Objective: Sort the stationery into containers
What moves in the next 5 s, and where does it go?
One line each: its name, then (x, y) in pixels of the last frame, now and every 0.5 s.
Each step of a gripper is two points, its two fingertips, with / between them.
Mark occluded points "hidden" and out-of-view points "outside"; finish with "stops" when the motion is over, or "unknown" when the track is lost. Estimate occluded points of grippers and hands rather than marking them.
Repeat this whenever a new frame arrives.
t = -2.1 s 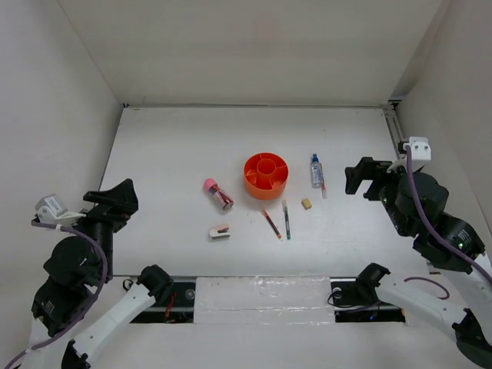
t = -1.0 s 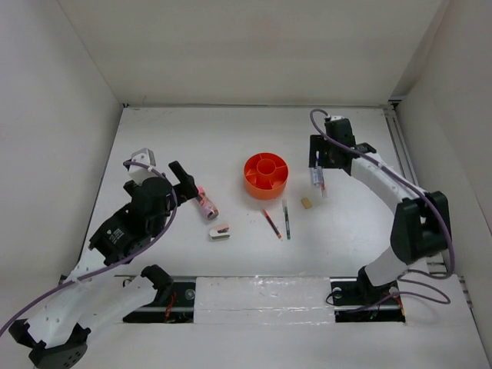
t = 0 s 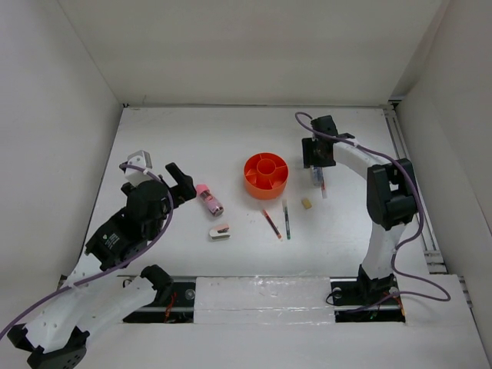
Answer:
clear spray bottle with blue cap: (316, 171) (312, 171) (311, 171) (310, 164) (305, 124) (283, 124) (280, 133) (278, 141) (276, 147) (274, 150) (270, 155)
pink-capped tube of pens: (209, 200) (215, 196) (218, 195) (217, 194) (212, 198) (207, 201) (208, 201) (208, 200) (211, 199) (214, 197) (217, 194)
robot's right gripper: (308, 166)/(323, 165) (307, 169)/(317, 168) (307, 173)/(316, 172) (306, 171)/(313, 170) (297, 121)/(305, 119) (277, 125)/(282, 120) (271, 136)/(276, 132) (270, 145)/(274, 141) (269, 148)/(274, 144) (269, 149)/(274, 145) (267, 155)/(277, 147)

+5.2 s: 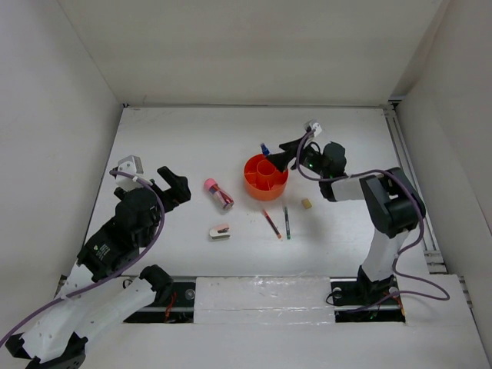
red pen with clear cap: (322, 181) (322, 181) (322, 181) (322, 181) (322, 181) (323, 181) (324, 181) (323, 178) (312, 164) (302, 149) (291, 142)
pink-capped tube of pens: (218, 194) (217, 195) (214, 197) (211, 199) (208, 201) (208, 201) (210, 199) (213, 198) (214, 197) stops
robot's right gripper: (266, 156)/(278, 146) (290, 128)/(310, 125) (323, 154)/(348, 158) (321, 173)/(339, 175) (324, 170)/(334, 170) (322, 175)/(332, 175) (319, 181)/(328, 181) (317, 175)/(326, 175) (324, 174)/(324, 174) (319, 125)/(319, 125) (287, 140)/(287, 140)

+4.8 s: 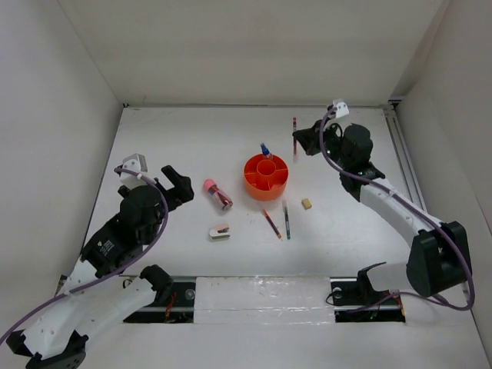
red pen with clear cap: (295, 140) (283, 145) (280, 155) (280, 166) (280, 171) (282, 172) stops
green pen with clear cap: (287, 220) (287, 220) (287, 220) (287, 220) (287, 220) (287, 220) (287, 220) (287, 220) (287, 220) (290, 218) (295, 210)
robot's right gripper: (295, 131)/(295, 131) (283, 139)/(283, 139) (280, 148)/(280, 148) (280, 160)/(280, 160) (275, 171)/(285, 164) (281, 155)/(302, 150) (291, 200)/(303, 200) (286, 213)/(298, 212) (286, 215)/(294, 215) (287, 213)/(288, 213) (295, 207)/(296, 207)

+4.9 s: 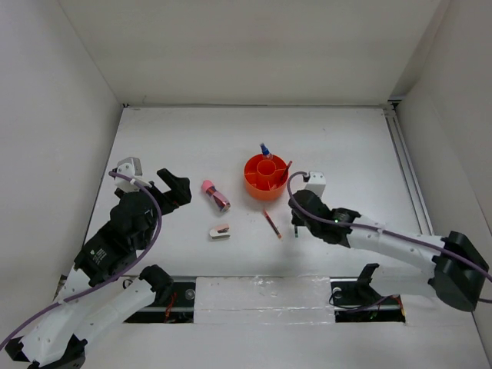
green pen with clear cap: (295, 216) (295, 179) (287, 155) (282, 165) (283, 164) (282, 162) (279, 165) stops
robot's right gripper: (294, 210)/(295, 210) (295, 174)/(296, 174) (287, 148)/(288, 148) (280, 163)/(280, 162) (283, 160)/(283, 160) (282, 152)/(283, 152) (278, 162)/(278, 162) (271, 162)/(288, 158) (256, 173)/(276, 163) (258, 220)/(272, 211) (260, 224)/(272, 217)

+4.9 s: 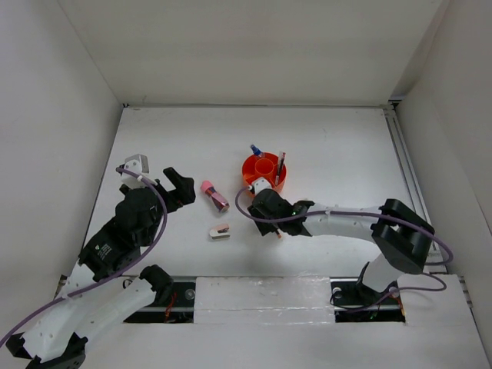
orange pen with clear cap: (271, 222) (267, 223) (261, 222) (257, 229) (278, 184) (290, 148) (286, 152) (283, 158) (283, 163) stops
robot's right gripper: (260, 224)/(272, 216) (259, 224)/(270, 217) (253, 220)/(257, 218) (252, 227)/(252, 227) (269, 179)/(269, 179) (292, 133)/(292, 133) (286, 147)/(286, 147) (283, 154)/(283, 154) (277, 161)/(286, 158) (279, 149)/(297, 138) (293, 173)/(318, 169)

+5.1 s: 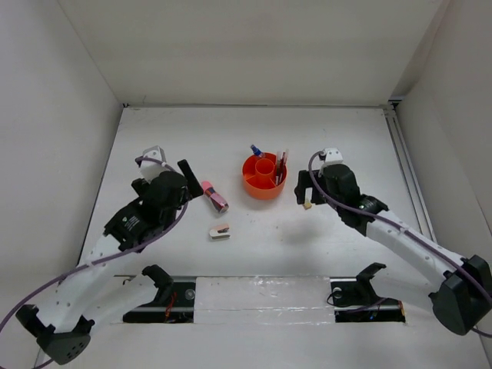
small tan eraser: (306, 204) (306, 204) (306, 204) hidden hidden (252, 161) hidden hidden hidden hidden hidden
robot's right gripper: (296, 189)/(320, 185) (299, 210)/(322, 208) (298, 205)/(315, 203) (304, 203)/(308, 203) (290, 188)/(294, 187) (253, 167)/(256, 163) (240, 157)/(243, 154) (246, 151)/(249, 149) (245, 153)/(249, 151) (248, 158)/(252, 156) (248, 160)/(252, 158)

